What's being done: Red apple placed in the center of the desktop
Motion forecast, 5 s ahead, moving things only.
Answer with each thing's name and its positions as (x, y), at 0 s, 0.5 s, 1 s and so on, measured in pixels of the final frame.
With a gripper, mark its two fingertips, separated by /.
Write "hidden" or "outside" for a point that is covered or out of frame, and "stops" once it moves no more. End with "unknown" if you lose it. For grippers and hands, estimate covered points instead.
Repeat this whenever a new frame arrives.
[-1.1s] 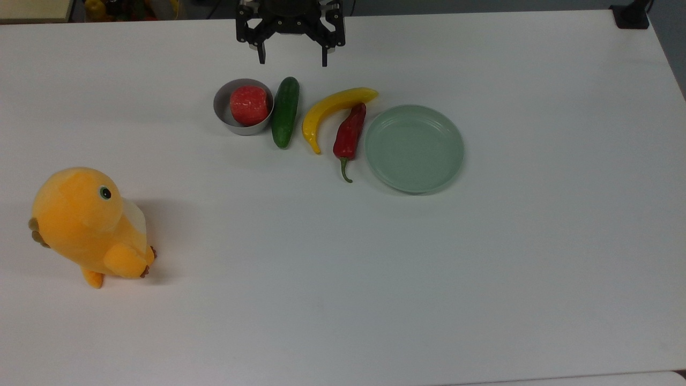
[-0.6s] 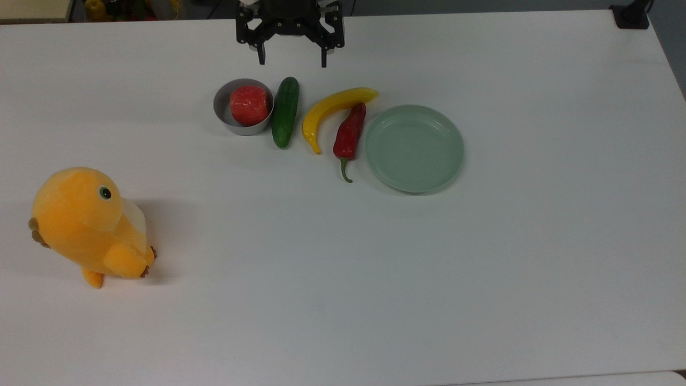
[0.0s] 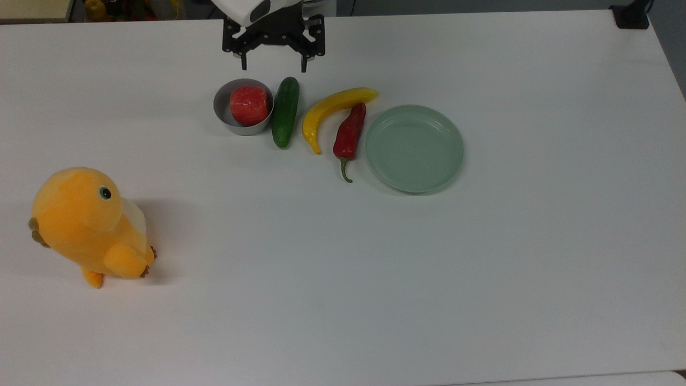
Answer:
red apple: (249, 106) (249, 106) (249, 106) (249, 106) (249, 106) (249, 106) (249, 106) (249, 106) (249, 106) (248, 96) (249, 88)
gripper: (247, 67)/(301, 70) (218, 76)/(267, 70) (217, 95)/(247, 64) (224, 119)/(244, 86) (233, 119)/(246, 84) (238, 115)/(249, 79) (242, 119)/(252, 82) (244, 122)/(252, 87) (245, 123)/(252, 95) (238, 111)/(246, 82) (238, 96)/(253, 68)

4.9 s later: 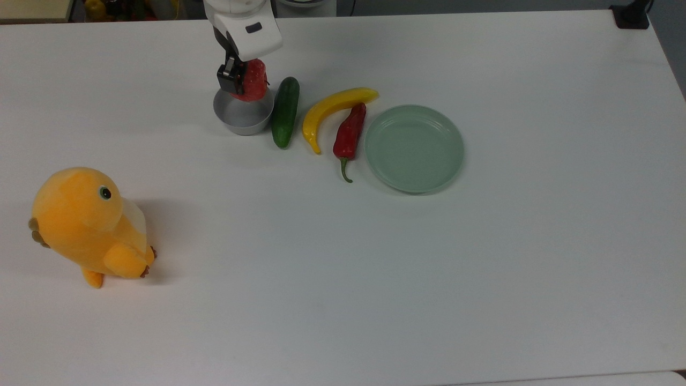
red apple: (247, 80) (259, 114) (295, 158) (321, 189) (330, 195) (330, 197) (328, 197) stops
gripper: (238, 94)/(250, 65) (240, 122)/(268, 101) (273, 158)/(310, 149) (304, 186)/(341, 187) (314, 193)/(350, 194) (313, 195)/(349, 196) (308, 192)/(351, 192) (305, 189)/(353, 189) (288, 115)/(341, 117) (257, 59)/(314, 63) (264, 67)/(319, 70)

